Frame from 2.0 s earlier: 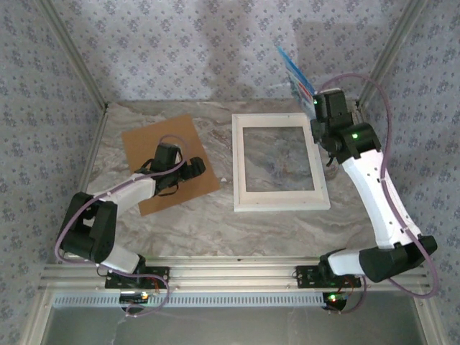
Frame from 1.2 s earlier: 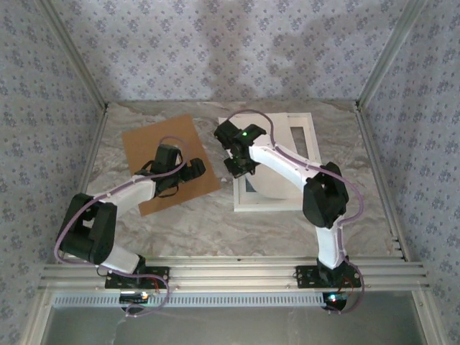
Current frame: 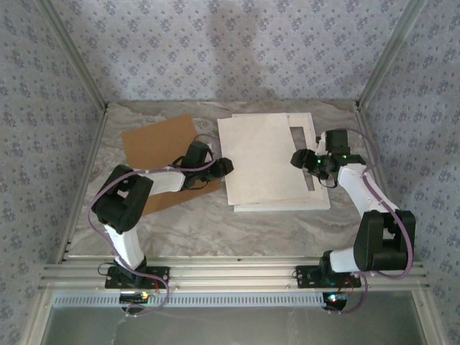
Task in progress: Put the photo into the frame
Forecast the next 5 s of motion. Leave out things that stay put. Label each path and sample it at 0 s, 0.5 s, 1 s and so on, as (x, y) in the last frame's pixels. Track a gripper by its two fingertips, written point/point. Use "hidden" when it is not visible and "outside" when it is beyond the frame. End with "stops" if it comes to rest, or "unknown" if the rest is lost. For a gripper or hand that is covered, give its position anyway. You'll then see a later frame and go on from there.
photo print with white back: (262, 158) (264, 157) (251, 156) (244, 159) (240, 165) (232, 167) (225, 169) (223, 170) (223, 171) (242, 164) (266, 154)
robot's left gripper: (223, 172)/(232, 167) (228, 171)/(232, 169) (220, 169)/(220, 169) (210, 174)/(210, 174) (205, 178)/(205, 178) (193, 179)/(193, 179) (187, 182)/(187, 182) (187, 183)/(187, 183) (187, 184)/(187, 184) (175, 174)/(198, 171) (178, 166)/(200, 160)
robot's right gripper: (294, 161)/(308, 168) (296, 160)/(310, 167) (294, 160)/(308, 167) (276, 166)/(289, 172) (271, 161)/(283, 166) (263, 161)/(275, 166) (254, 165)/(266, 169) (250, 168)/(261, 172) (253, 166)/(257, 168) (274, 161)/(274, 161) (300, 148)/(300, 148)

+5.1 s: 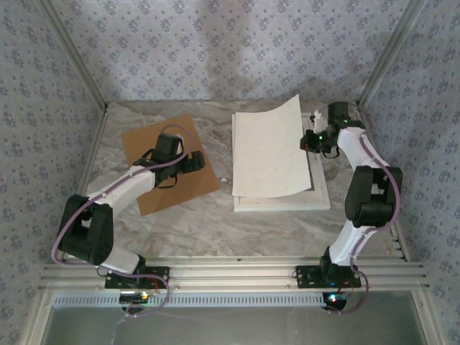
photo print with white back: (270, 152) (275, 157) stops
robot's left gripper: (178, 166)/(200, 160) (178, 166)/(200, 160) (178, 166)/(200, 160) (178, 168)/(200, 162) (178, 168)/(200, 162) (178, 168)/(200, 162) (176, 168)/(198, 162) (146, 185)/(166, 172) (128, 198)/(146, 181) (137, 197)/(154, 181) (137, 198)/(154, 181)
robot's right gripper: (301, 147)/(301, 147) (306, 153)/(306, 153) (309, 153)/(309, 153) (304, 154)/(304, 154) (302, 154)/(312, 155) (304, 148)/(328, 150) (268, 143)/(289, 144) (214, 158)/(231, 157) (195, 169)/(212, 166) stops

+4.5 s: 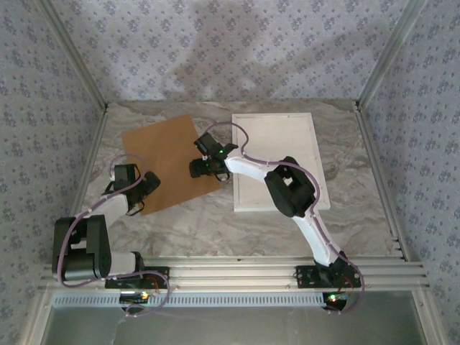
brown backing board: (169, 162) (171, 160) (174, 159) (176, 157) (178, 157) (178, 157) (178, 157) (177, 157) (176, 157) (179, 155) (191, 154)
robot's left gripper: (137, 197)/(154, 181) (137, 198)/(154, 181) (138, 197)/(156, 182) (149, 191)/(168, 178) (144, 192)/(163, 178) (145, 193)/(164, 179) (145, 193)/(164, 179) (146, 193)/(164, 179) (146, 193)/(163, 180) (147, 192)/(164, 179) (157, 188)/(175, 176)
robot's right gripper: (195, 172)/(212, 169) (194, 171)/(211, 168) (190, 159)/(207, 157) (204, 177)/(220, 175) (202, 161)/(219, 159) (205, 160)/(222, 157) (206, 163)/(223, 158) (204, 162)/(221, 159) (202, 165)/(218, 162) (201, 158)/(217, 156) (211, 159)/(228, 157)

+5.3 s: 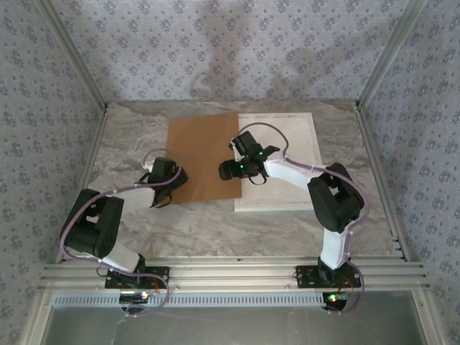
brown backing board: (205, 157) (213, 159) (216, 158) (218, 158) (219, 158) (219, 156) (217, 150) (219, 146) (242, 133) (310, 103) (313, 108)
robot's left gripper: (164, 186)/(182, 175) (170, 184)/(189, 173) (179, 185)/(200, 176) (177, 177)/(198, 169) (180, 180)/(201, 172) (181, 179)/(201, 170) (181, 177)/(201, 169) (183, 176)/(202, 167) (184, 172)/(205, 166) (219, 162)/(238, 161) (229, 166)/(242, 167)
robot's right gripper: (222, 174)/(239, 171) (230, 179)/(248, 176) (234, 172)/(256, 170) (242, 162)/(262, 161) (239, 166)/(256, 167) (240, 164)/(254, 167) (239, 153)/(247, 157) (242, 156)/(242, 156) (264, 142)/(265, 142) (322, 124)/(322, 125) (326, 129)/(327, 130)

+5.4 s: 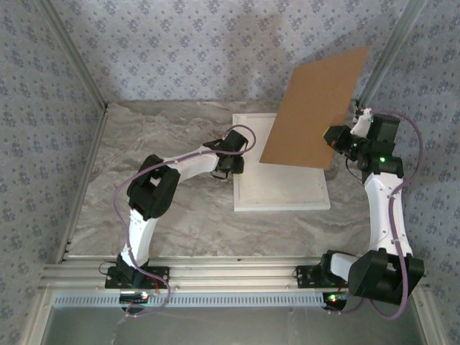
photo print with white back: (277, 160) (259, 162) (257, 163) stops
brown backing board: (313, 112) (311, 114) (300, 116) (281, 130) (262, 144) (258, 149) (261, 151) (259, 154) (258, 156) stops
white picture frame: (277, 160) (259, 163) (257, 164) stops
robot's left gripper: (230, 167)/(238, 168) (213, 169)/(219, 168) (196, 167)/(218, 165) (178, 162)/(201, 156) (168, 165)/(190, 158) (167, 167)/(189, 159) (170, 167)/(191, 158) (171, 168)/(192, 159) (174, 170)/(195, 162) (177, 172)/(198, 164) (186, 175)/(207, 167)
robot's right gripper: (325, 132)/(326, 132) (324, 134)/(325, 134) (315, 134)/(315, 134) (311, 133)/(312, 134) (285, 153)/(285, 153) (280, 162)/(281, 163) (285, 161)/(285, 162) (284, 164)/(285, 164) (283, 167)/(283, 167) stops

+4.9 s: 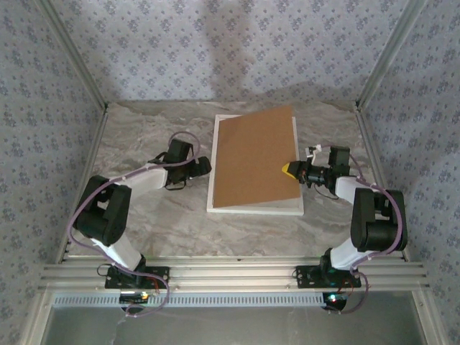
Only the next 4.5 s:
robot's left gripper: (185, 175)/(206, 167) (186, 175)/(207, 166) (188, 176)/(208, 169) (190, 177)/(210, 169) (199, 177)/(218, 171) stops
robot's right gripper: (282, 169)/(282, 169) (282, 167)/(282, 167) (282, 166)/(282, 166) (279, 167)/(279, 167) (280, 168)/(280, 169) (282, 170)/(287, 174) (283, 171)/(291, 176) (285, 168)/(298, 171) (295, 162)/(309, 166) (287, 166)/(301, 169)

